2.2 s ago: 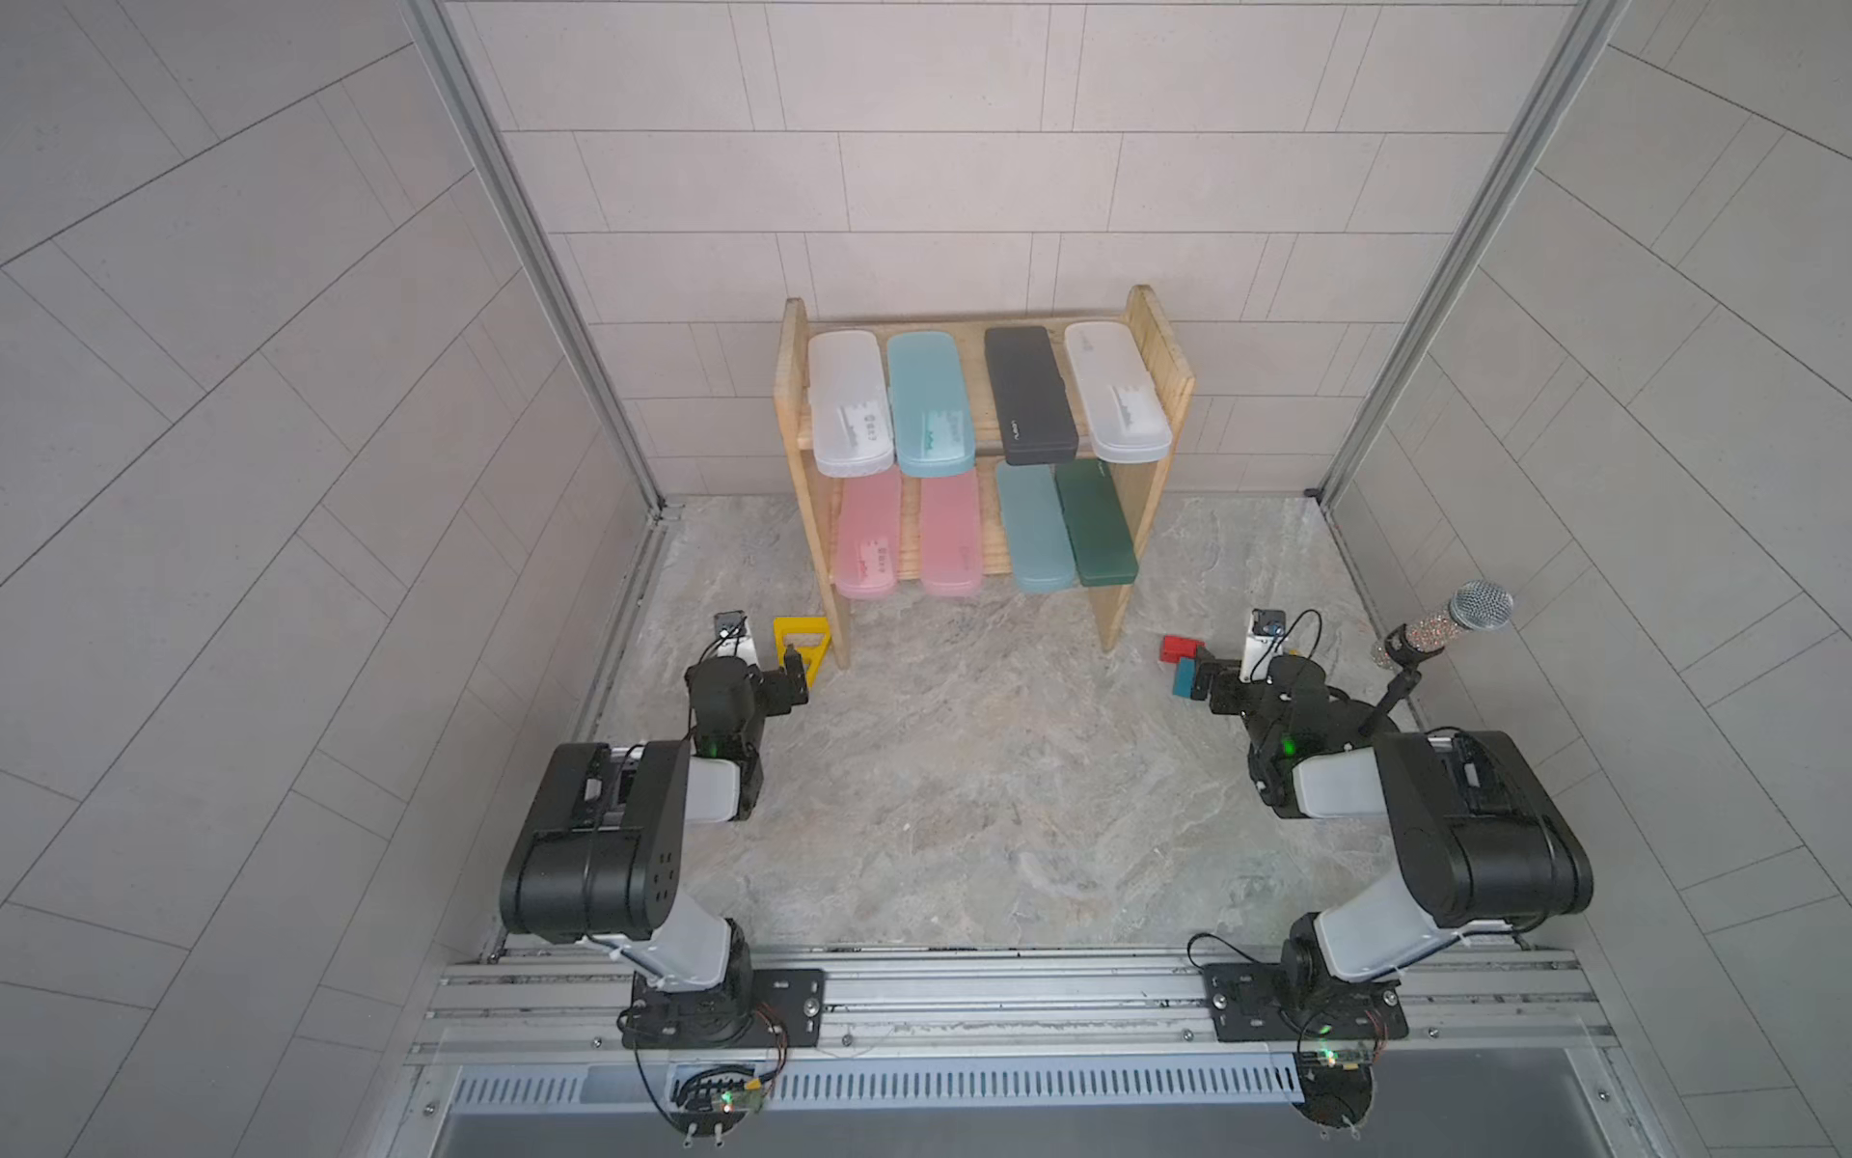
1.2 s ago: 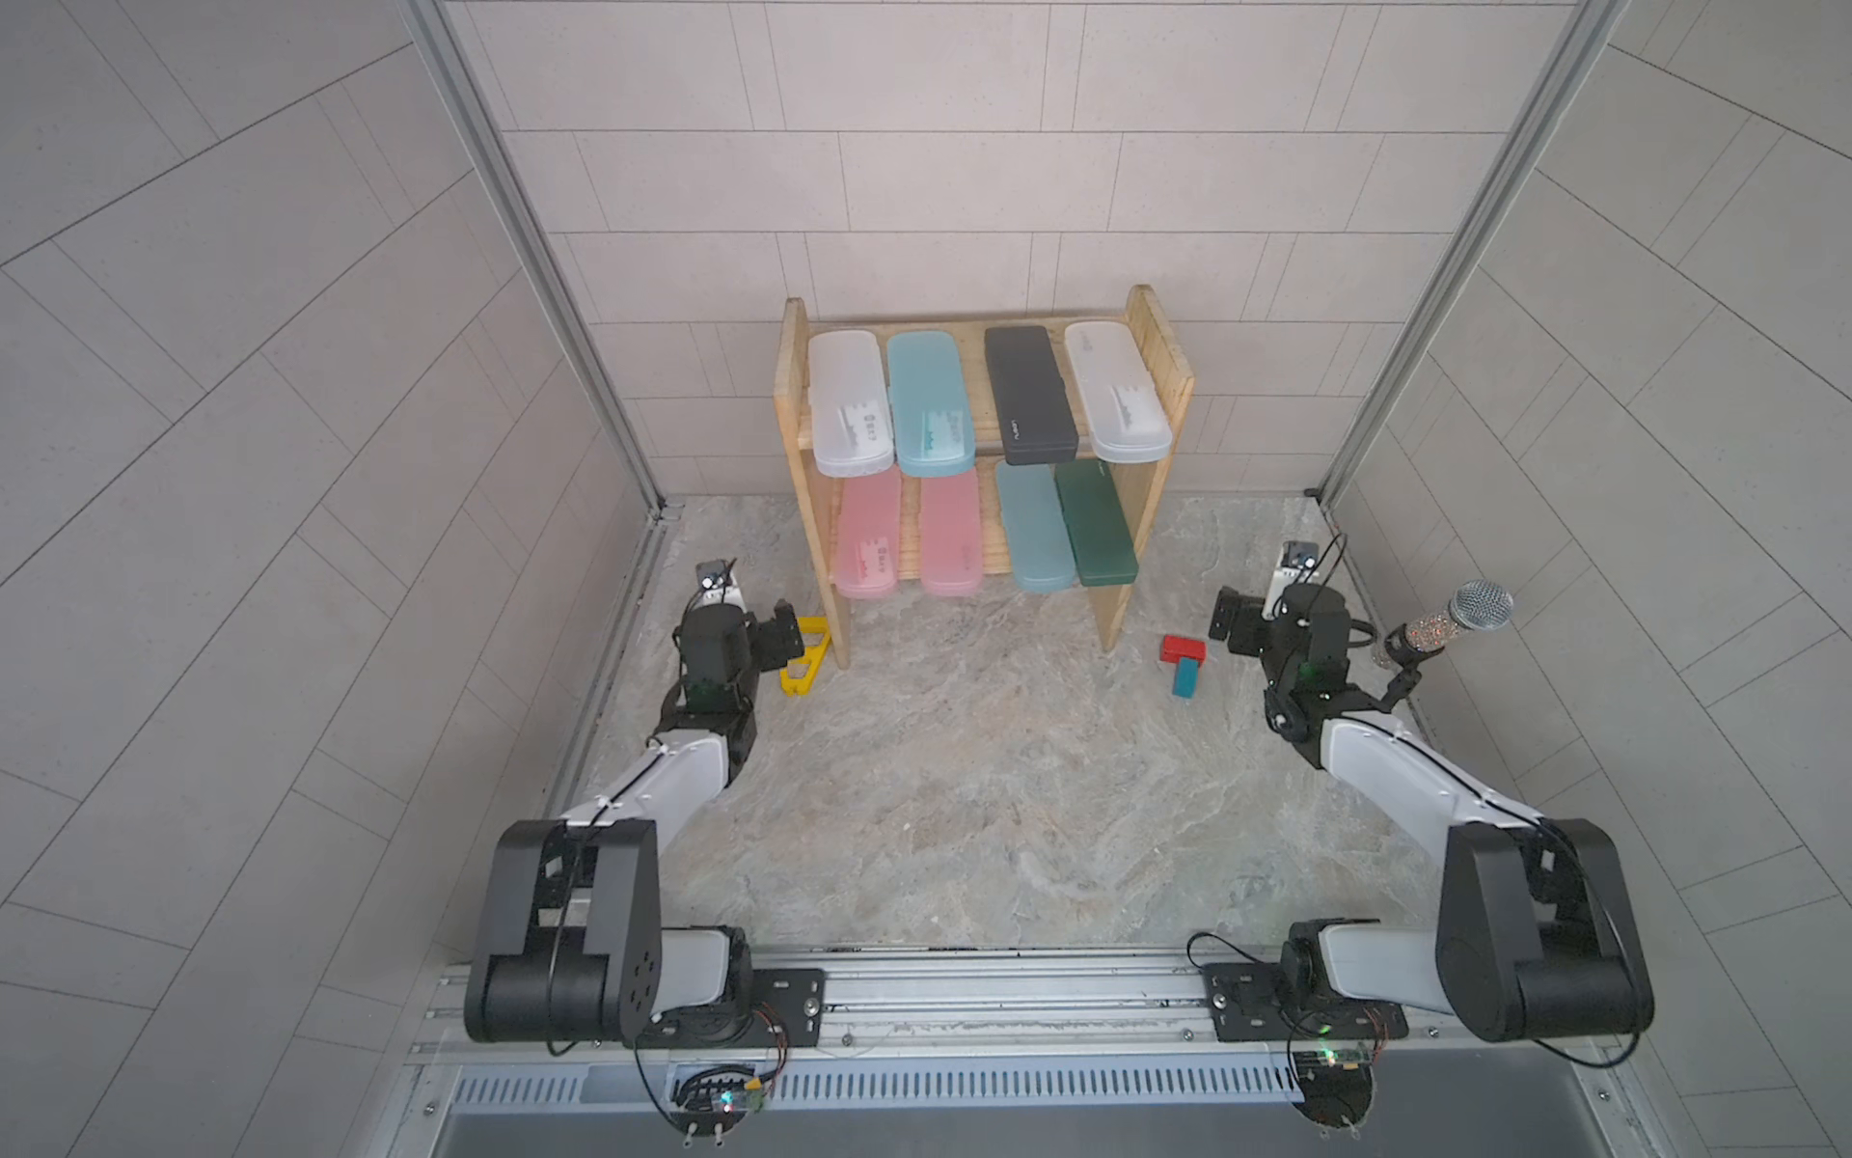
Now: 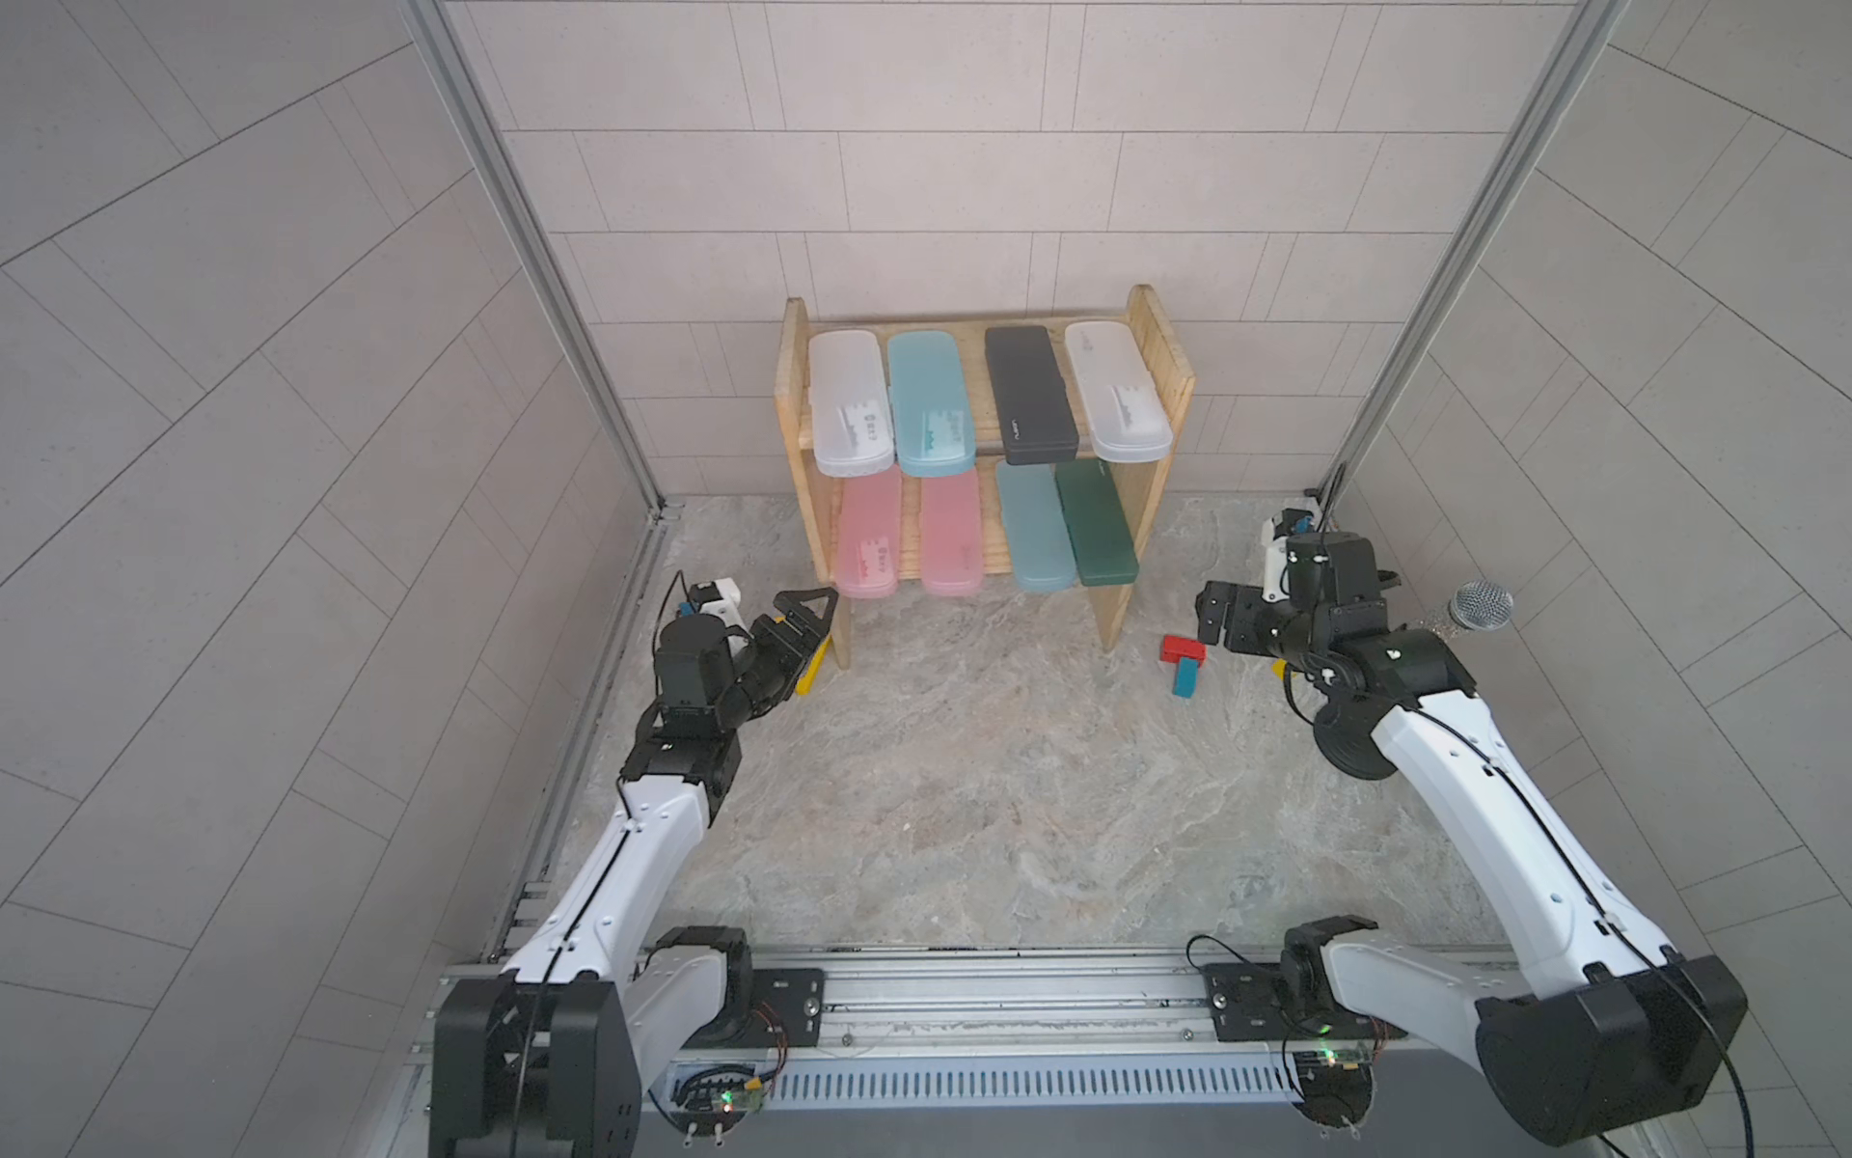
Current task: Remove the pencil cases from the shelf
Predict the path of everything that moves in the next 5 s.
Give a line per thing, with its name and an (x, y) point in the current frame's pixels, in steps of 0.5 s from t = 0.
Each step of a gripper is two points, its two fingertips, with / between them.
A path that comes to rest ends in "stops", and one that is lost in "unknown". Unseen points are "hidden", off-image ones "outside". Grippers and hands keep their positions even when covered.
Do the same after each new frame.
pink pencil case: (868, 527) (868, 527) (871, 524) (874, 536) (906, 596) (891, 602) (891, 608) (891, 608) (974, 653) (1062, 702) (1163, 769)
left gripper: (836, 591)/(781, 596) (862, 559)/(813, 559) (860, 567)/(833, 565) (857, 585)/(845, 582) (883, 660)/(874, 654) (868, 686)/(860, 680) (871, 692)/(862, 683) (871, 692)/(862, 686) (874, 675)/(847, 669) (878, 656)/(831, 650) (893, 643)/(838, 638)
right gripper: (1201, 585)/(1233, 588) (1192, 562)/(1224, 567) (1189, 565)/(1221, 570) (1184, 576)/(1215, 573) (1065, 651)/(1100, 634) (969, 617)/(1013, 599) (877, 622)/(915, 602) (854, 611)/(874, 593) (937, 654)/(953, 639) (1026, 700)/(1041, 685) (1126, 757)/(1131, 738)

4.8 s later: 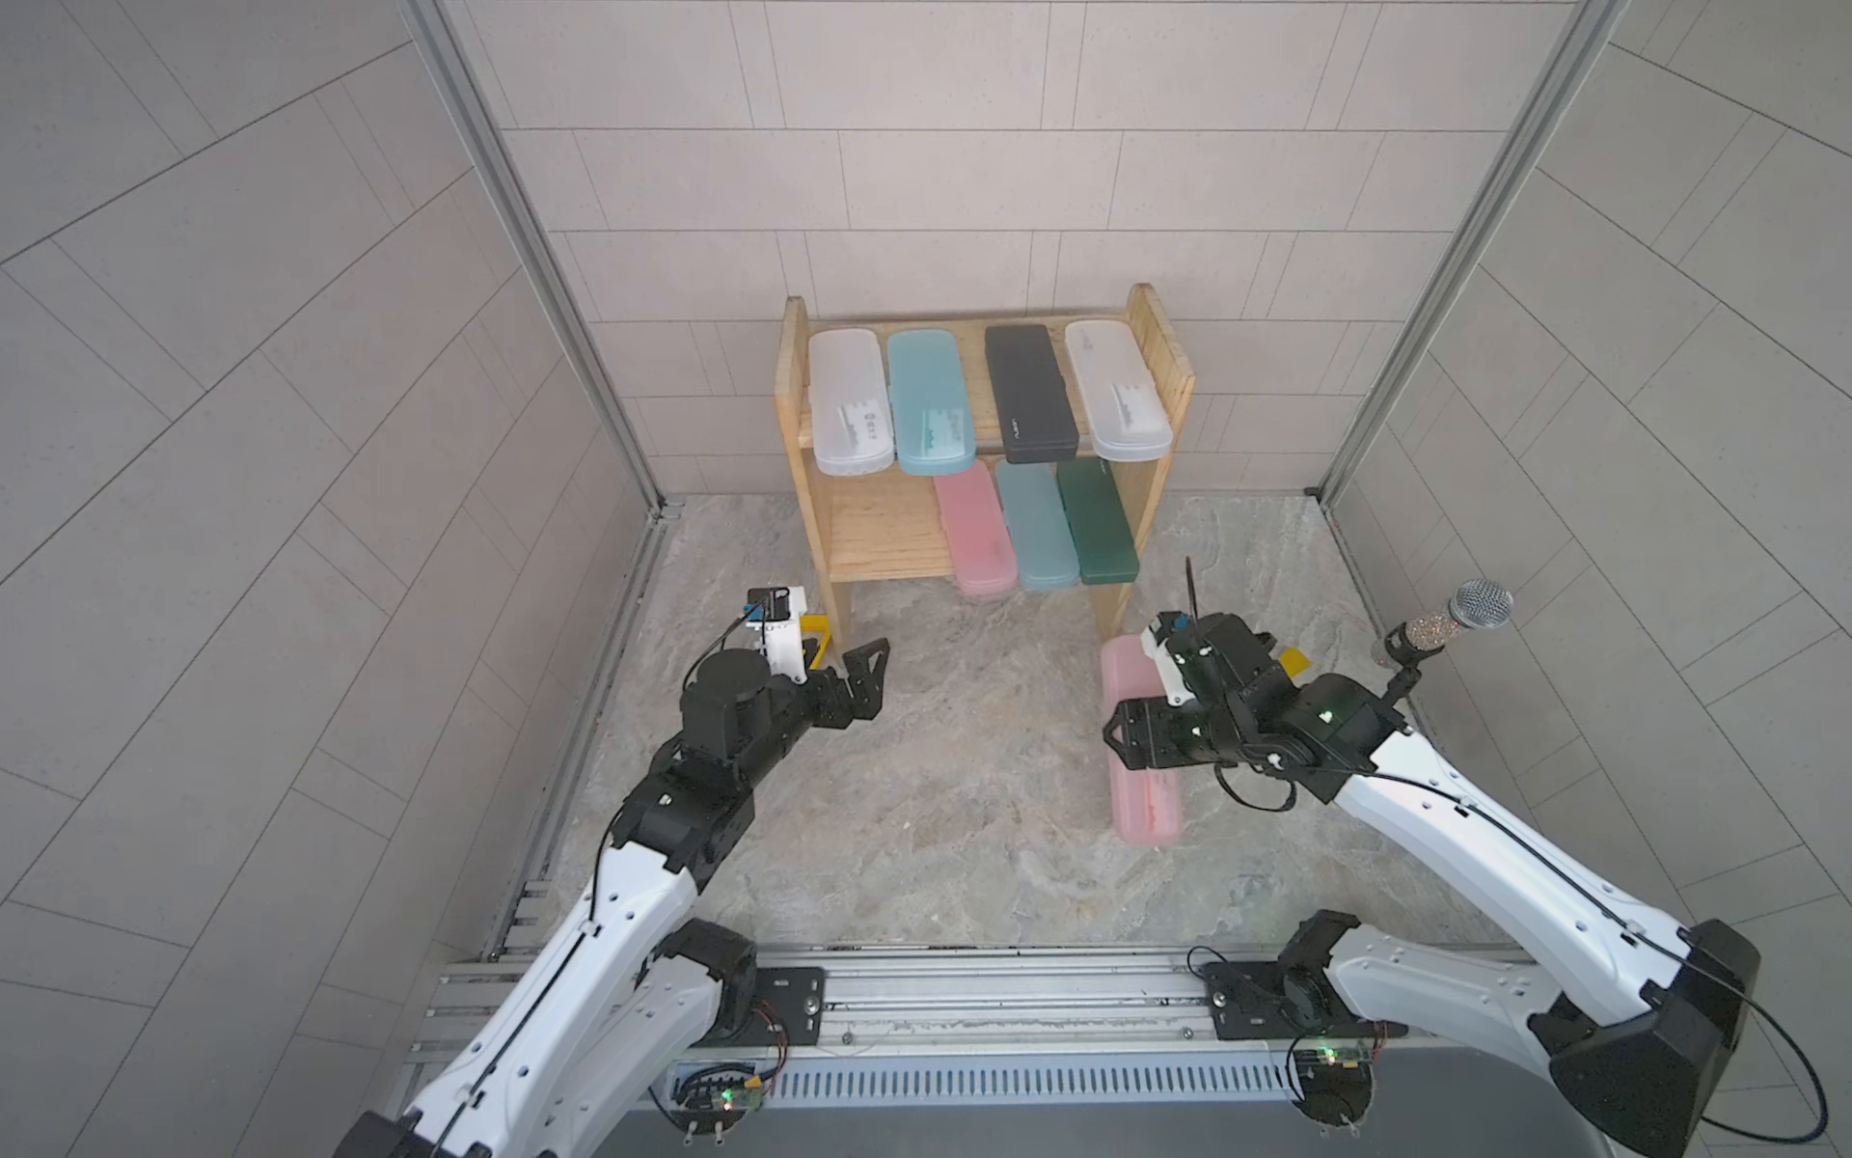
pink pencil case: (1140, 738) (1188, 801) (1198, 807) (1210, 787) stops
left gripper: (888, 640)/(830, 637) (898, 646)/(845, 640) (901, 649)/(849, 643) (902, 650)/(850, 645) (910, 645)/(860, 639) (936, 615)/(887, 609) (959, 575)/(908, 567) (971, 550)/(921, 541) (967, 551)/(930, 543) (967, 553)/(948, 547) (969, 553)/(958, 547)
right gripper: (1102, 732)/(1117, 718) (1150, 783)/(1147, 759) (1159, 786)/(1154, 755) (1175, 765)/(1172, 727) (1171, 749)/(1169, 707) (1167, 725)/(1174, 683) (1168, 697)/(1187, 660) (1173, 684)/(1199, 649) stops

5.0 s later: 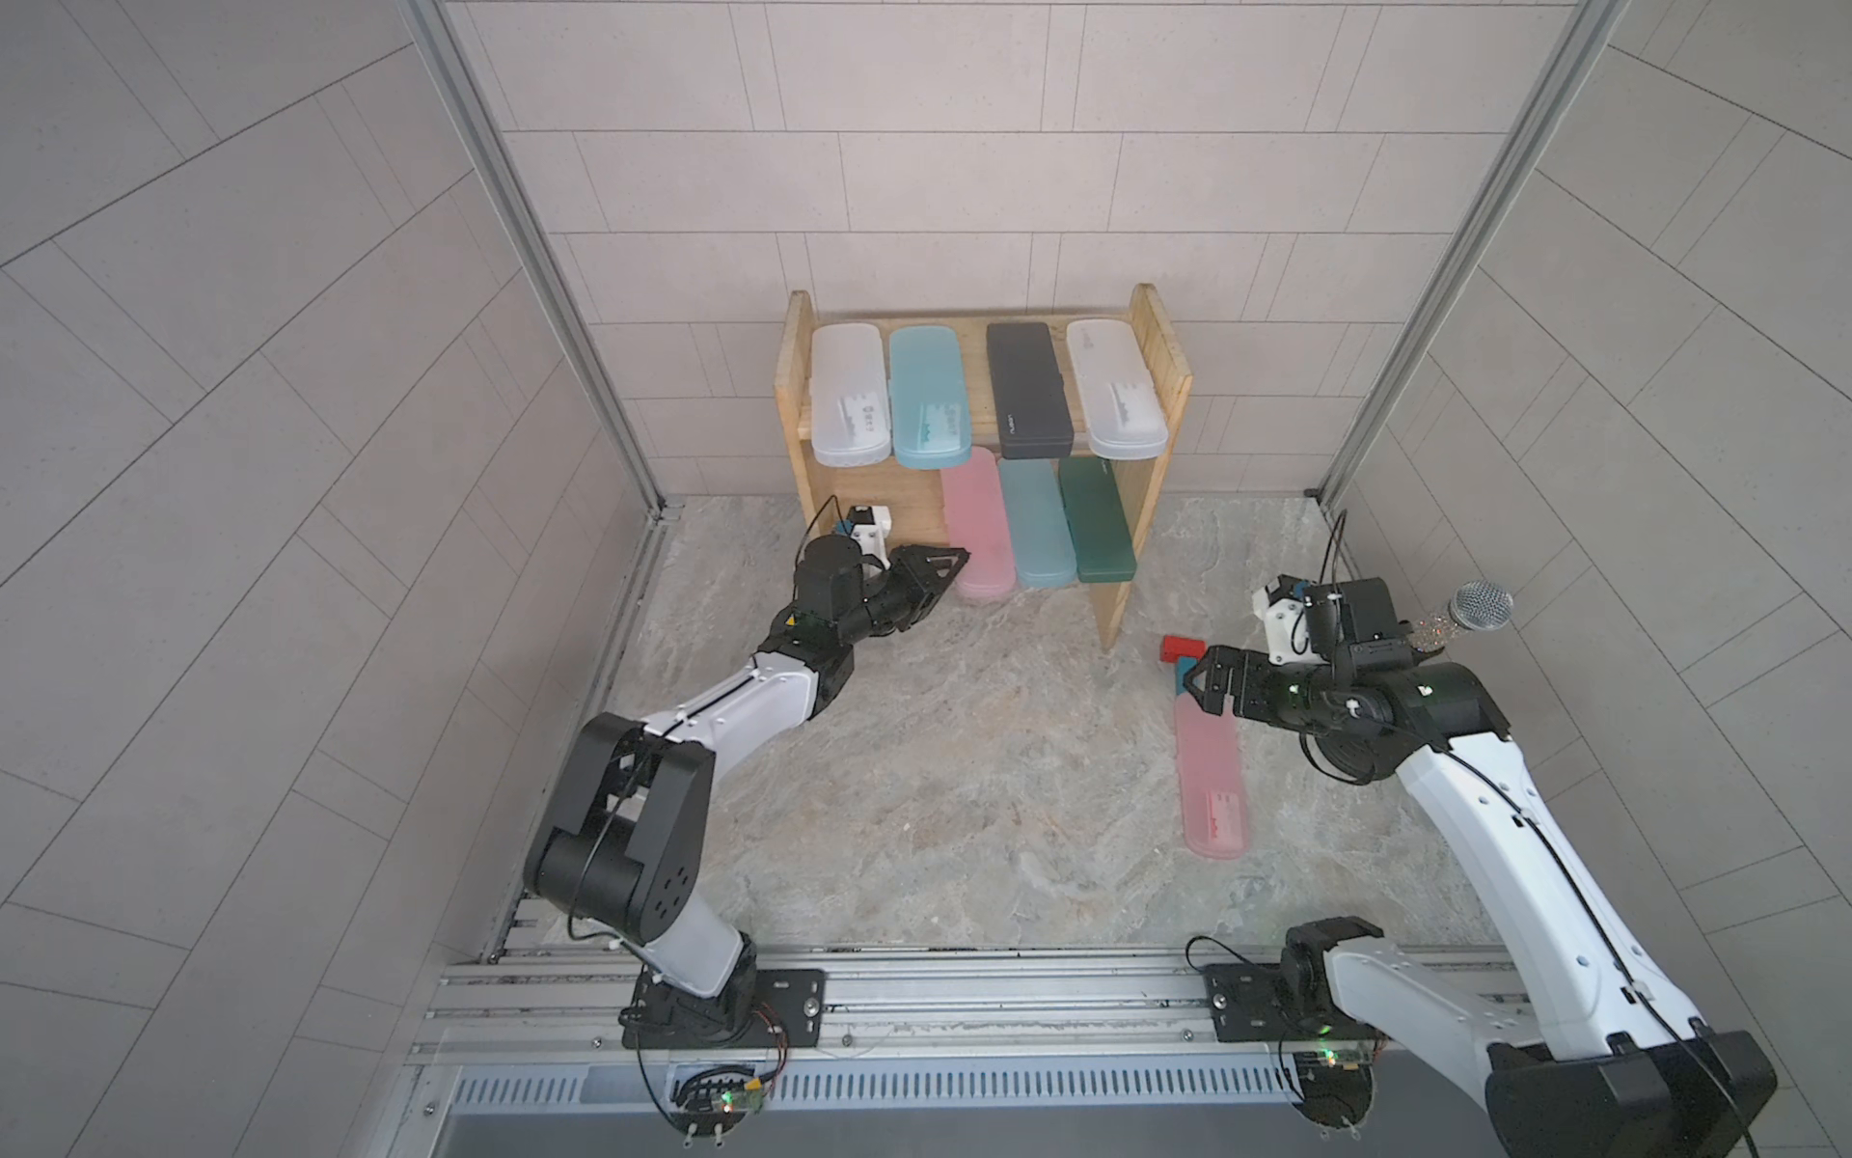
pink pencil case: (975, 524) (952, 551) (911, 596) (891, 622) (888, 625) (898, 643) (1065, 709) (1131, 790) (1149, 782) stops
left gripper: (969, 553)/(958, 547) (942, 594)/(931, 588) (896, 659)/(888, 654) (879, 686)/(871, 680) (879, 689)/(871, 683) (890, 692)/(846, 678) (883, 680)/(825, 677) (888, 677)/(828, 677) stops
right gripper: (1184, 683)/(1210, 648) (1140, 651)/(1174, 624) (986, 627)/(1029, 607) (867, 620)/(905, 600) (853, 627)/(871, 612) (864, 643)/(878, 629) (1030, 703)/(1045, 689) (1100, 770)/(1097, 744) (1114, 761)/(1111, 732) (1118, 761)/(1115, 724) (1118, 754)/(1115, 712)

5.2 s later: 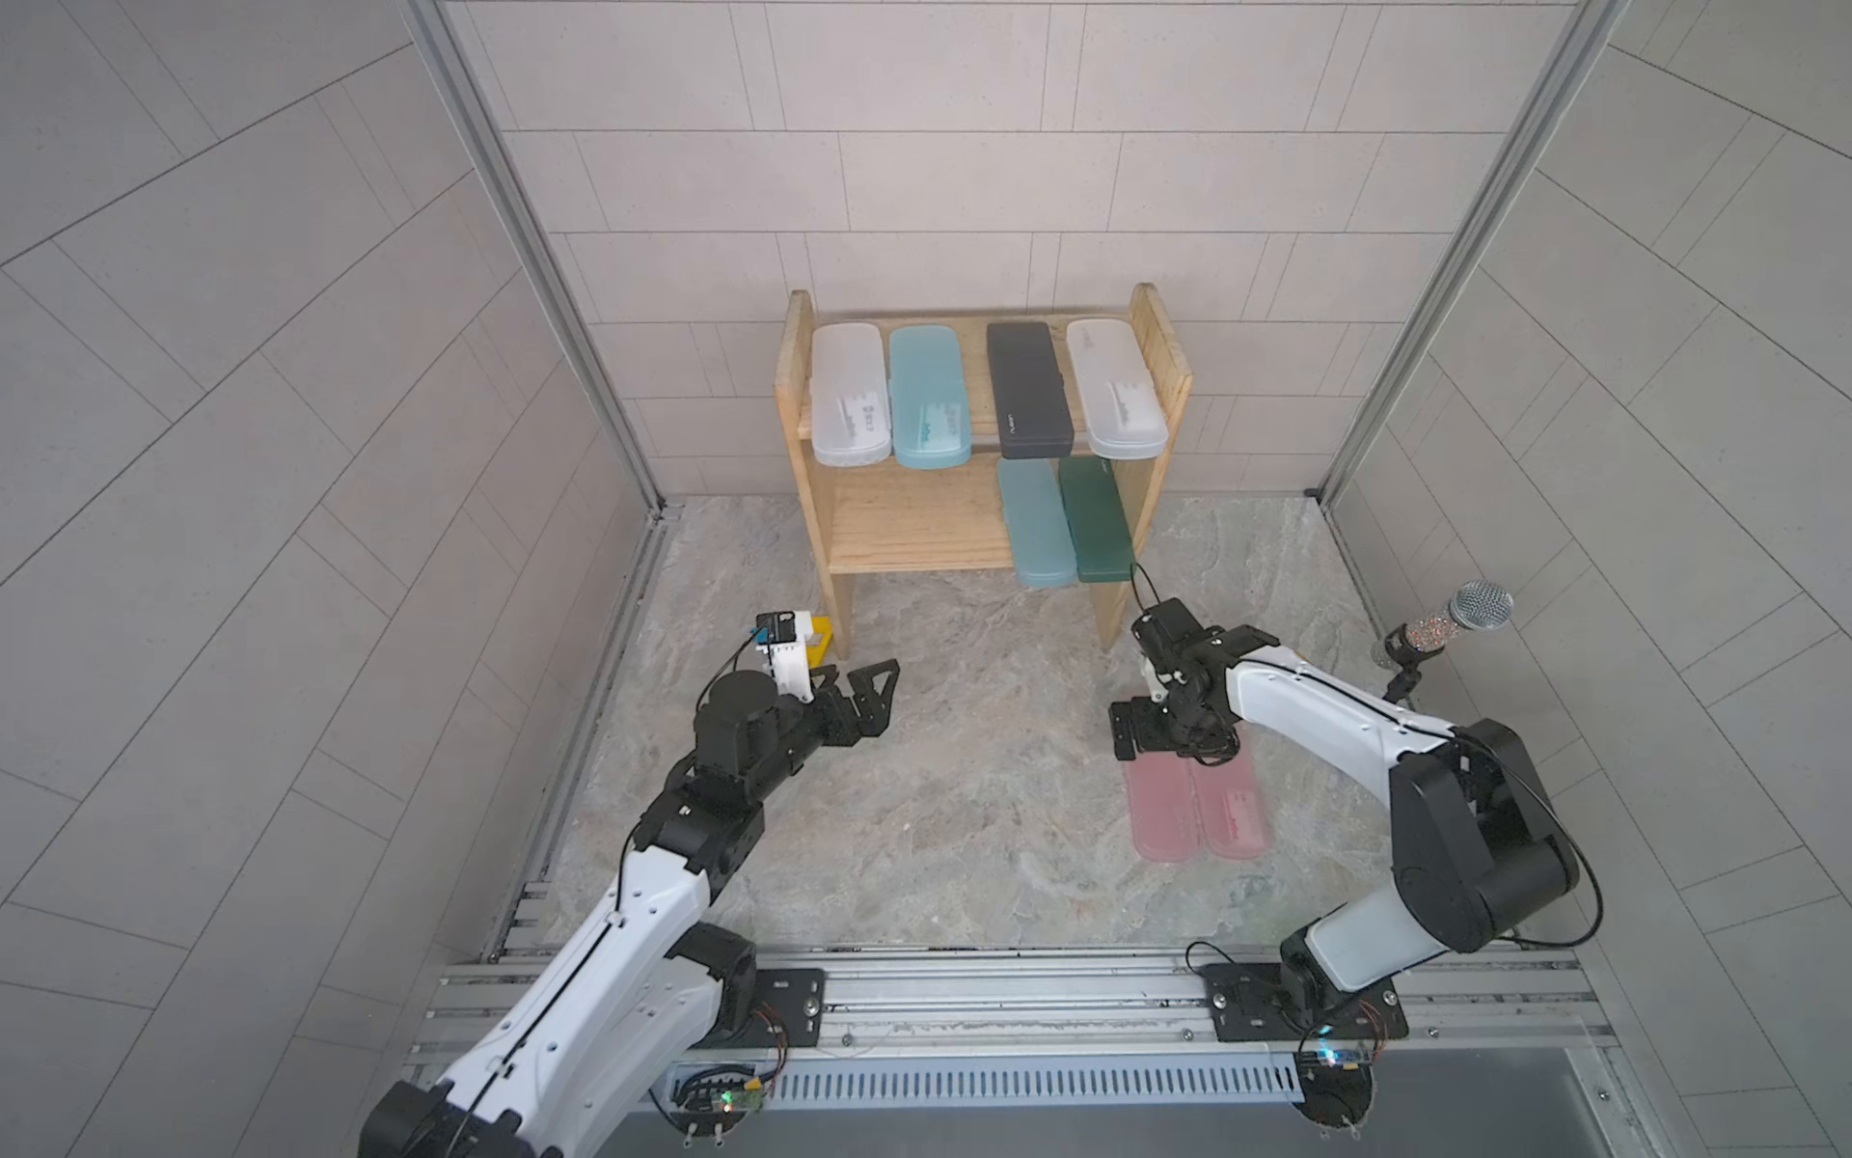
translucent blue pencil case: (1036, 518) (1036, 518) (1036, 518) (1036, 518) (1036, 518) (1011, 553) (976, 595) (947, 606) (938, 610) (939, 615) (947, 626)
left gripper: (897, 660)/(839, 663) (952, 610)/(901, 606) (1019, 571)/(967, 561) (1043, 551)/(994, 539) (1047, 552)/(1021, 542) (1016, 608)/(1002, 599) (973, 673)/(964, 664) (941, 693)/(933, 686) (933, 696)/(924, 687) (935, 698)/(926, 690) (943, 701)/(907, 682)
right gripper: (1117, 750)/(1114, 706) (1145, 689)/(1154, 648) (1178, 663)/(1197, 624) (1191, 657)/(1214, 620) (1198, 659)/(1221, 621) (1165, 651)/(1196, 621) (1107, 636)/(1148, 616) (984, 615)/(1027, 595) (918, 604)/(957, 588) (904, 607)/(928, 593) (915, 626)/(930, 612)

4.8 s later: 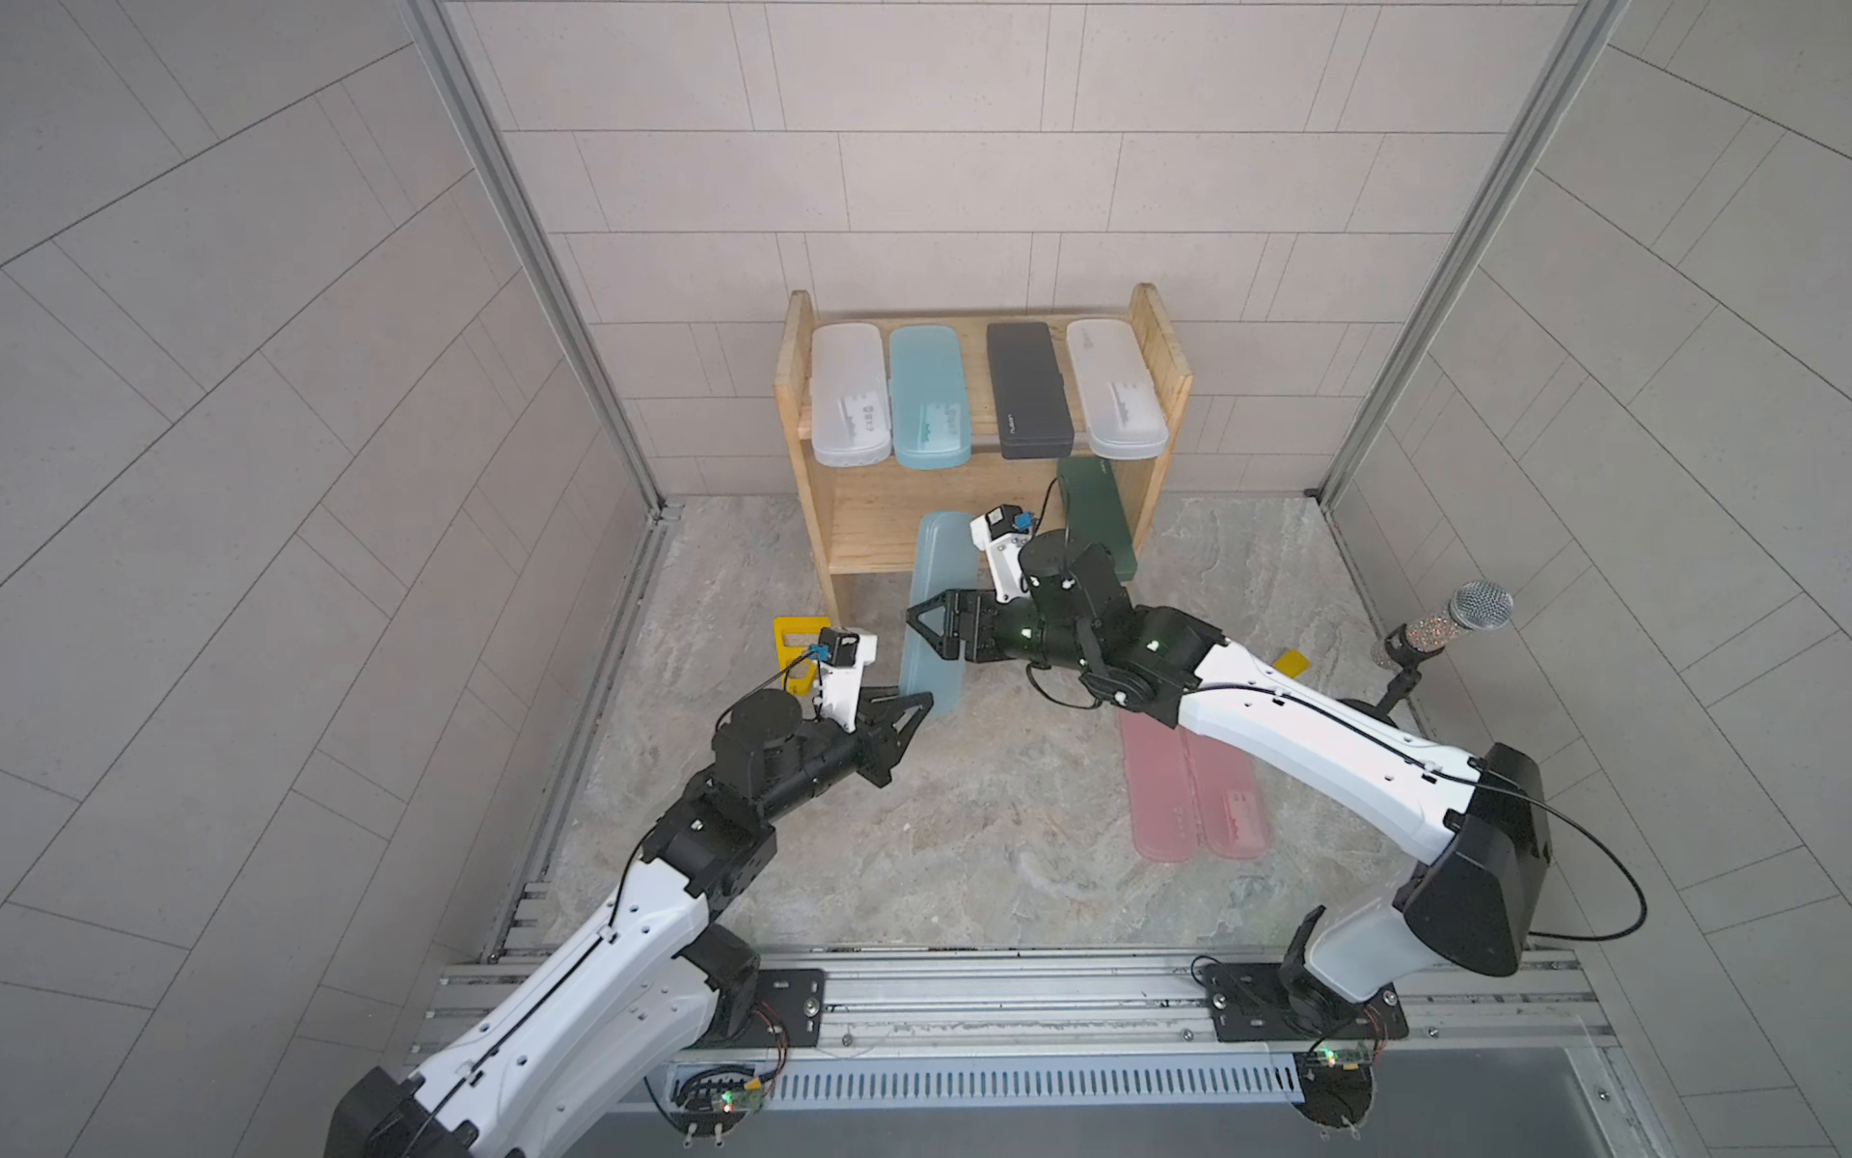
translucent blue pencil case: (937, 617) (1005, 677) (1079, 754) (1081, 774) stops
dark green pencil case: (1094, 515) (1094, 515) (1094, 515) (1094, 515) (1094, 515) (1094, 515) (1094, 515) (1094, 515) (1094, 515) (1094, 515) (1068, 543)
left gripper: (935, 698)/(926, 692) (943, 701)/(883, 677) (936, 699)/(872, 683) (938, 699)/(875, 684) (940, 695)/(876, 680) (968, 666)/(907, 653) (1034, 608)/(978, 598) (1084, 579)/(1033, 563) (1105, 555)/(1058, 537) (1103, 554)/(1076, 541) (1072, 593)/(1060, 584)
right gripper: (906, 617)/(920, 602) (972, 675)/(985, 659) (1045, 745)/(1054, 724) (1046, 759)/(1051, 730) (1051, 761)/(1052, 722) (1094, 731)/(1100, 689) (1176, 670)/(1197, 633) (1180, 679)/(1205, 641) (1197, 683)/(1225, 647) (1201, 686)/(1230, 651) (1158, 663)/(1191, 630)

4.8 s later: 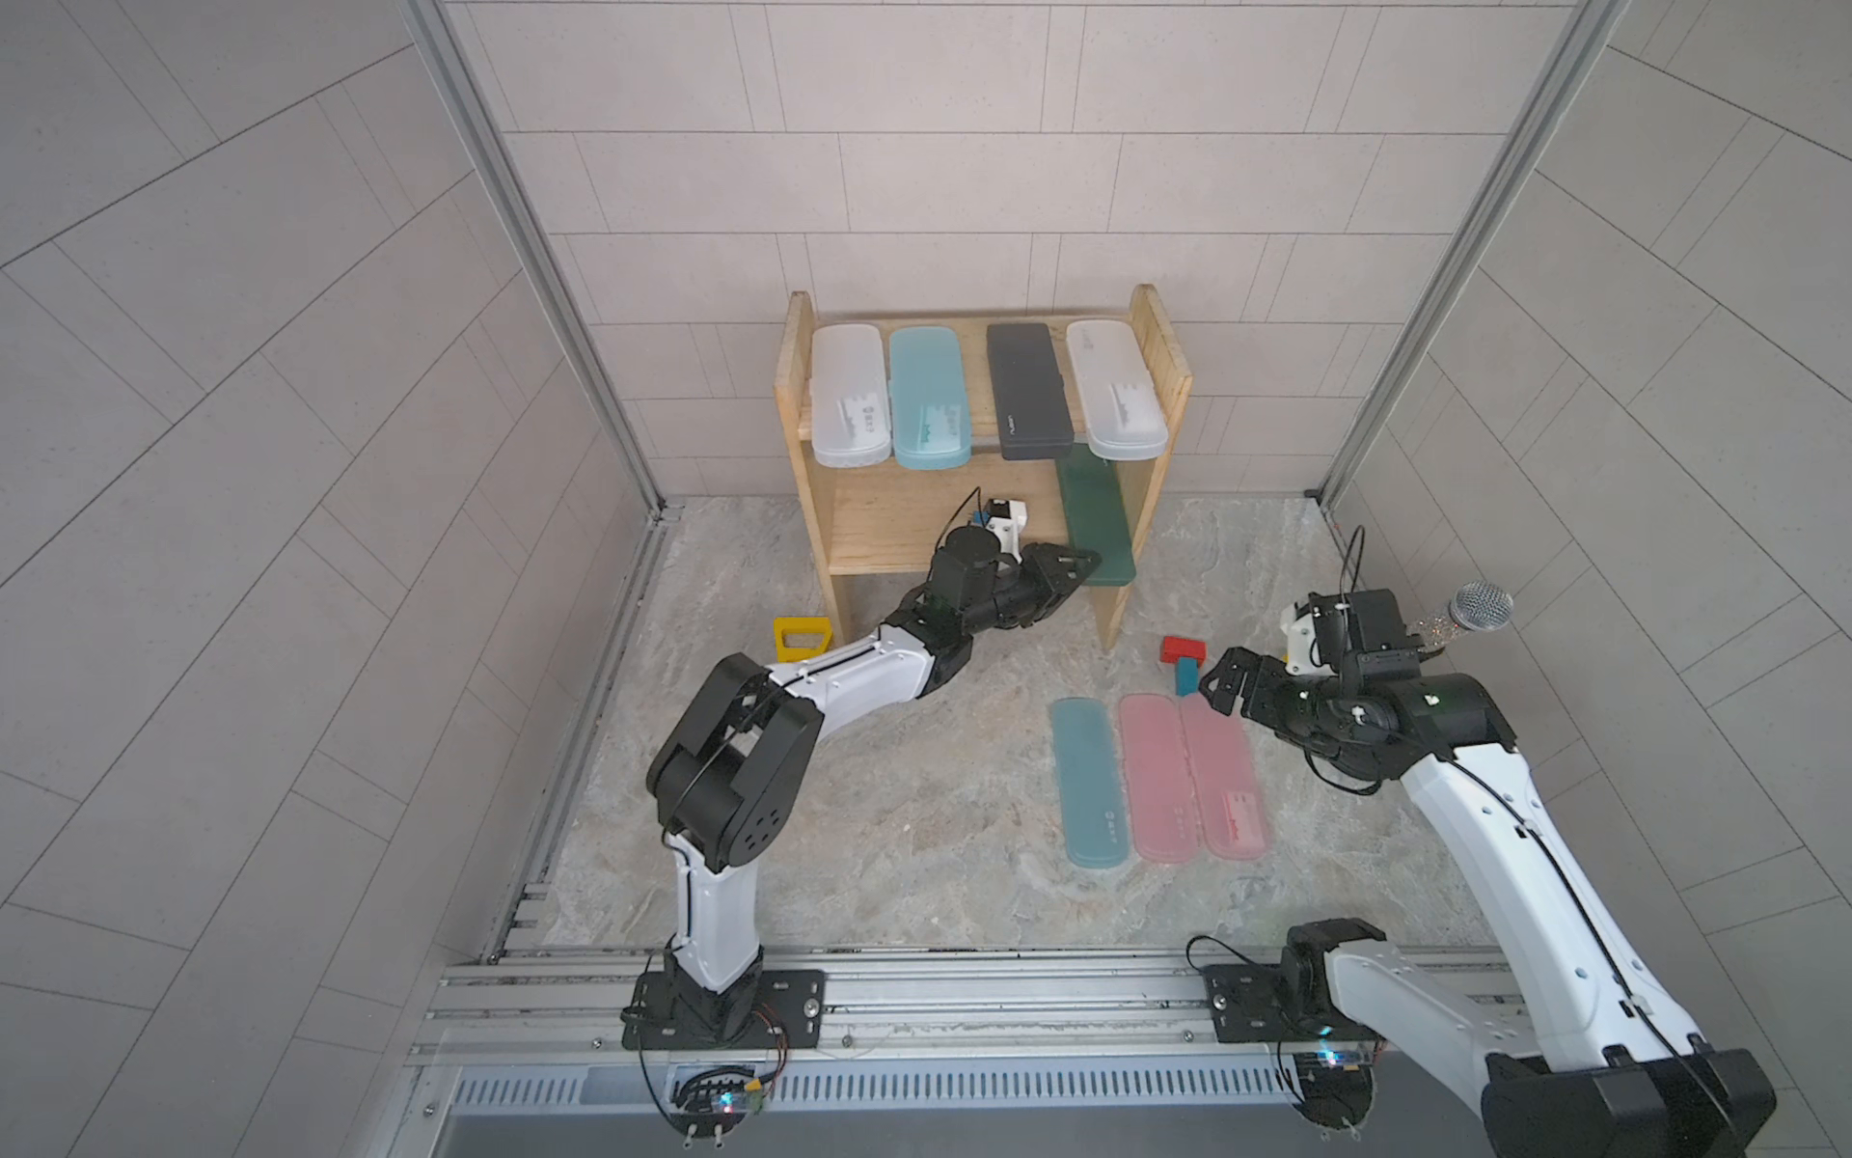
dark green pencil case: (1094, 515) (1029, 586) (987, 629) (982, 630) (976, 631) (982, 640) (1020, 699) (1028, 760) (1024, 790) stops
left gripper: (1100, 559)/(1088, 550) (1029, 644)/(1018, 635) (984, 695)/(973, 686) (979, 696)/(967, 687) (973, 697)/(961, 688) (978, 698)/(948, 688) (961, 677)/(906, 674) (943, 666)/(885, 668) (937, 669)/(880, 672) (935, 675)/(877, 677) (923, 582)/(868, 596)
right gripper: (1201, 686)/(1230, 651) (1094, 628)/(1132, 599) (1018, 598)/(1058, 574) (988, 610)/(1018, 589) (958, 621)/(979, 604) (952, 637)/(966, 622) (990, 694)/(1002, 678) (997, 756)/(1006, 735) (990, 787)/(995, 758) (987, 776)/(984, 732) (1062, 692)/(1074, 654)

